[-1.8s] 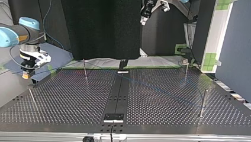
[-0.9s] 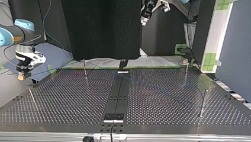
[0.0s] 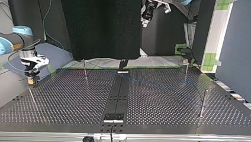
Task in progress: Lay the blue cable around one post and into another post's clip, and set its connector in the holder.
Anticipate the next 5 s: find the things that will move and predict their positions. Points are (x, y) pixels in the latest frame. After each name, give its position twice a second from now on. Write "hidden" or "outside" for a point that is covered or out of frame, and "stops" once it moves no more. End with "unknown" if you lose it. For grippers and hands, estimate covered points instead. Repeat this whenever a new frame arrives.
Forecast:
robot's right gripper: (34, 80) (29, 80) (28, 82) (32, 82) (32, 84) stops

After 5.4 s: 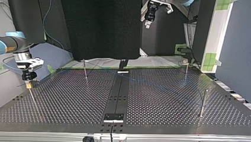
robot's right gripper: (32, 85) (32, 85) (31, 84) (30, 84) (29, 84) (26, 84) (23, 83) (18, 82) (15, 79) (14, 75) (28, 74)

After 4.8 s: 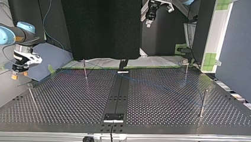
robot's left gripper: (148, 25) (148, 24) (148, 24) (148, 25) (148, 25) (148, 25) (148, 25) (148, 26) (148, 27) (145, 32) (147, 32)
robot's right gripper: (19, 75) (39, 71) (56, 68) (69, 66) (80, 60) (91, 55) (102, 48) (103, 42) (98, 42) (106, 39) (106, 38)

